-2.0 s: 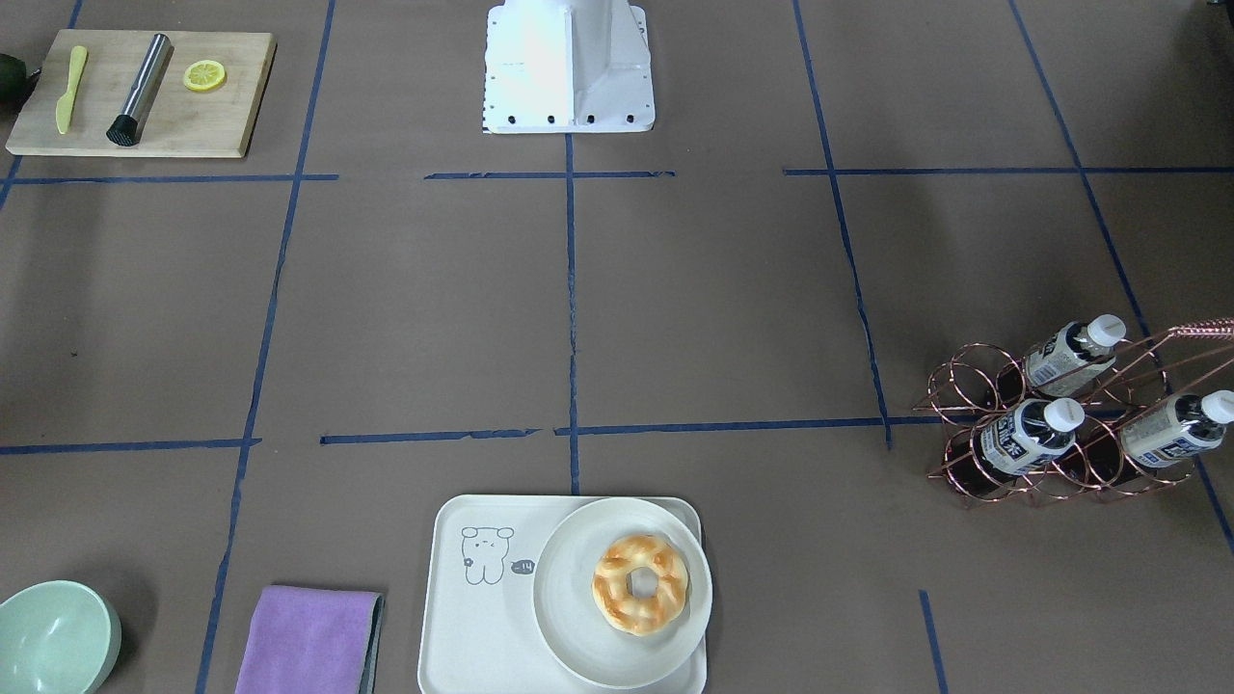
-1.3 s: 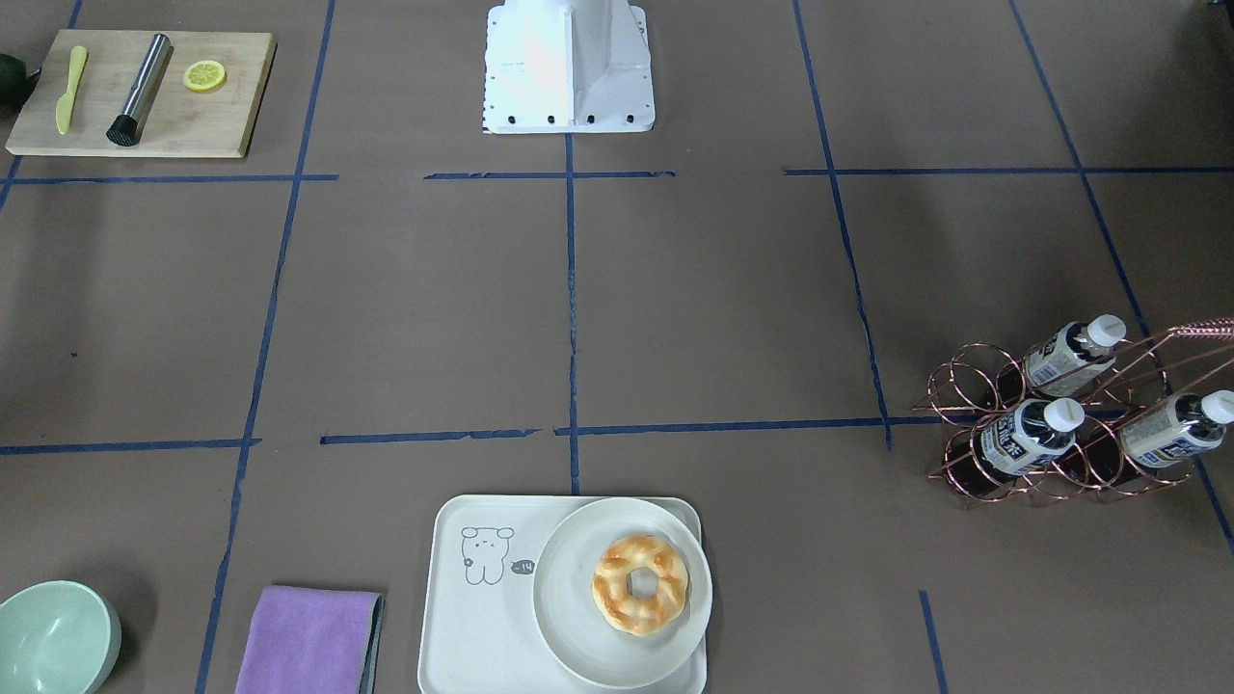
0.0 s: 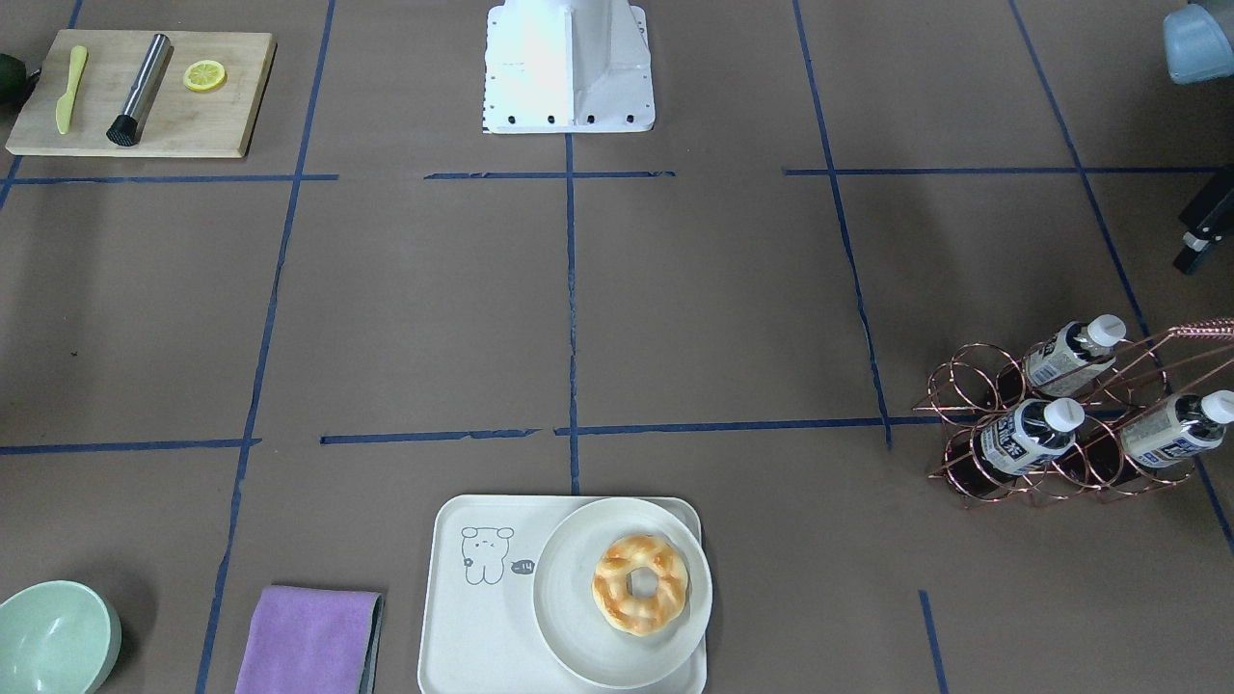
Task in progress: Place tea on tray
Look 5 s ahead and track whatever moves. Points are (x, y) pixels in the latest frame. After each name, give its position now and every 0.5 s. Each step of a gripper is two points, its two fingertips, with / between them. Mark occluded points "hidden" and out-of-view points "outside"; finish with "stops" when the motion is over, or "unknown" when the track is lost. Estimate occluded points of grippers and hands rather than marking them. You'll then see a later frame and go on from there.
dark tea bottle with white cap: (1049, 364) (1049, 364) (1049, 364) (1049, 364) (1049, 364) (1066, 359) (1098, 348) (1114, 322) (1095, 260) (976, 281) (815, 300)
robot's left gripper: outside/(1183, 272) (1181, 311)/(1104, 311) (1154, 326)/(1080, 329) (1135, 338)/(1087, 340) (1129, 341)/(1090, 342) (1116, 339)/(1087, 339) (1162, 332)/(1131, 331) (1219, 300)/(1187, 296) (1203, 221)/(1171, 217) (1068, 244)/(1036, 242) (857, 253)/(826, 254)

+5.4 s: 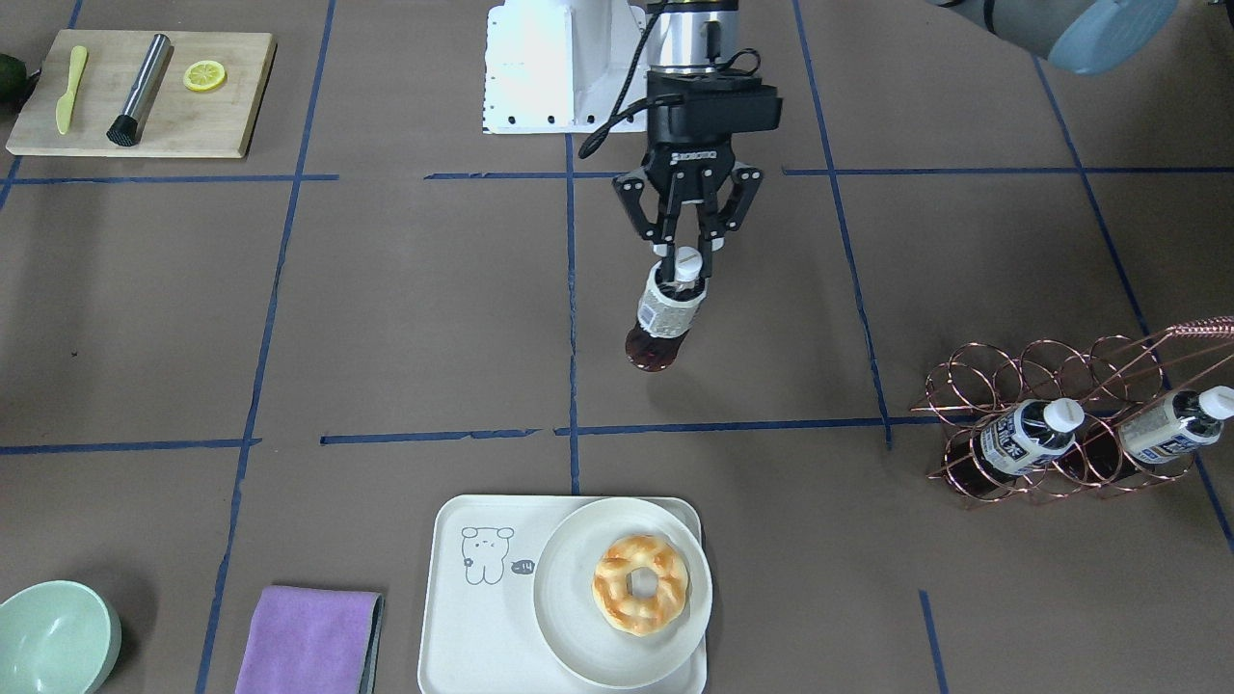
dark tea bottle with white cap: (665, 314) (627, 323) (590, 332) stops
robot's left gripper: (706, 273)/(676, 277) (620, 296)/(590, 301) (610, 295)/(577, 299) (635, 257)/(552, 263) (795, 239)/(712, 239) (1062, 242)/(977, 237) outside/(1224, 223) outside stops
robot's right gripper: outside outside outside outside outside outside (87, 257)/(1, 283) (359, 237)/(279, 255) (545, 229)/(462, 239) (628, 273)/(549, 277) (636, 300)/(572, 301)

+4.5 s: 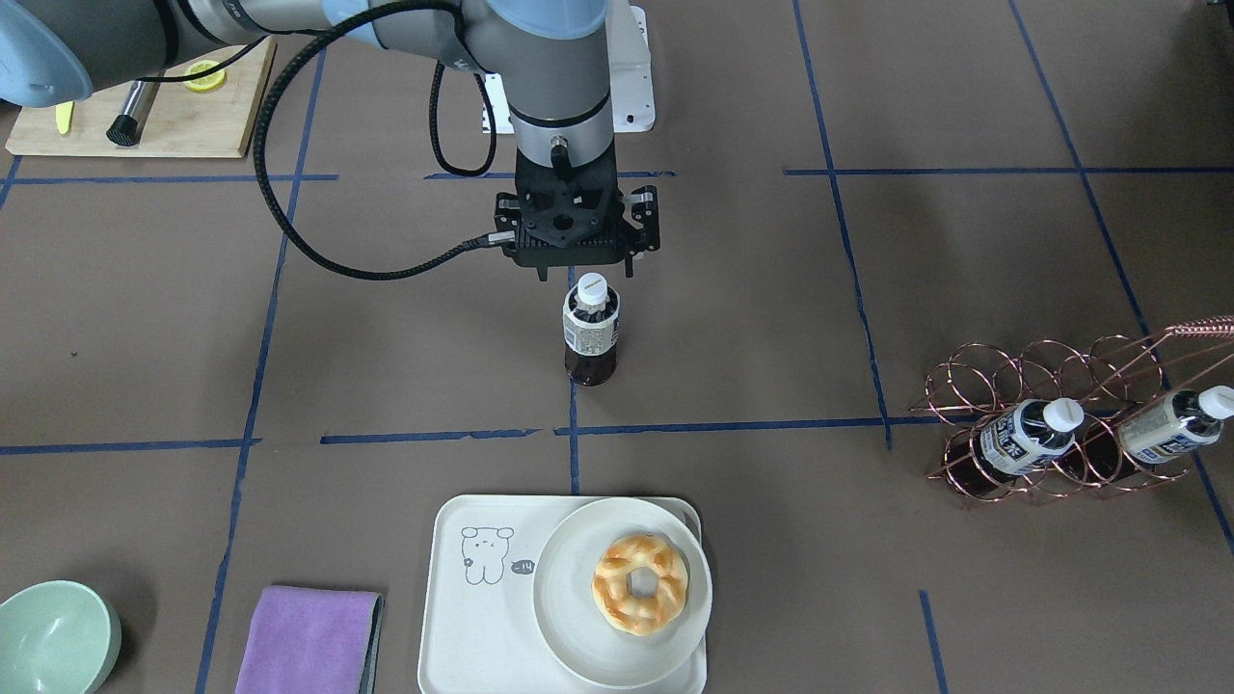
dark tea bottle with white cap: (590, 332) (590, 332) (590, 332) (590, 332) (590, 332) (572, 358) (540, 407) (511, 453) (492, 492) (473, 532) (469, 540)
robot's right gripper: (627, 270)/(547, 274) (637, 299)/(571, 300) (627, 303)/(579, 303) (620, 305)/(578, 305) (617, 301)/(573, 301) (613, 298)/(579, 298) (600, 315)/(568, 315) (514, 453)/(478, 453) (485, 531)/(448, 531) (487, 528)/(445, 529) (516, 525)/(416, 527)

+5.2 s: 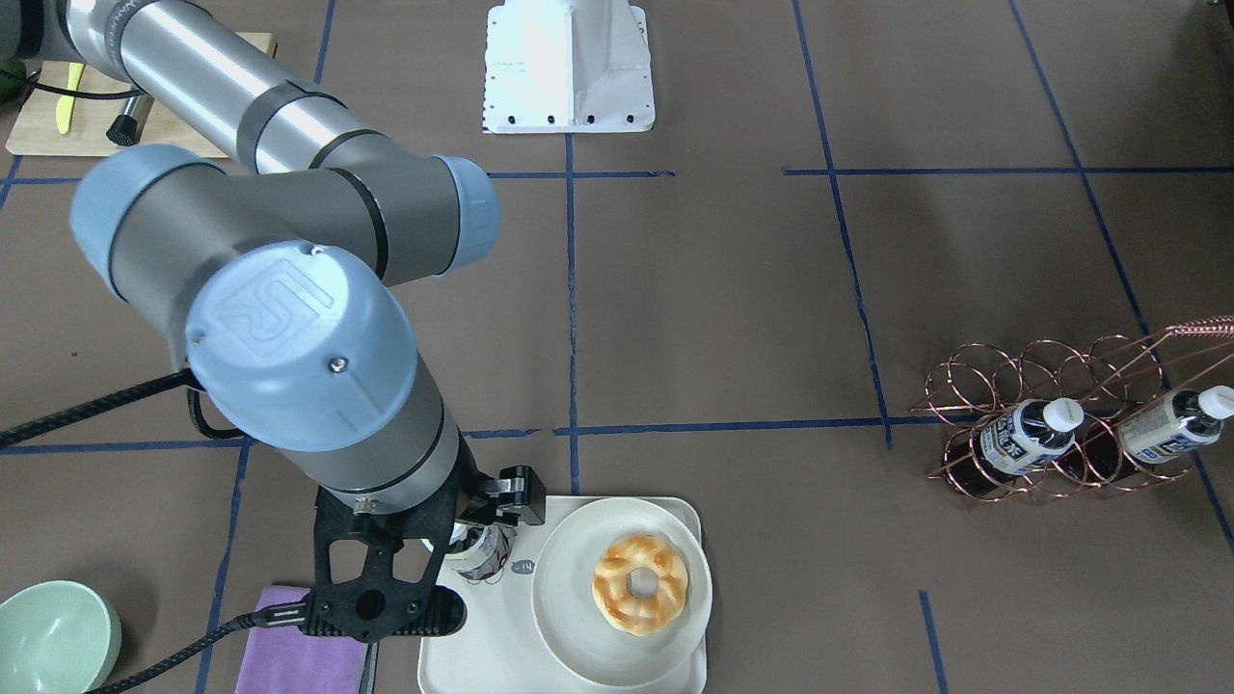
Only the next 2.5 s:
robot's right gripper: (509, 520)/(404, 522) (360, 469)/(248, 477) (51, 364)/outside outside outside outside

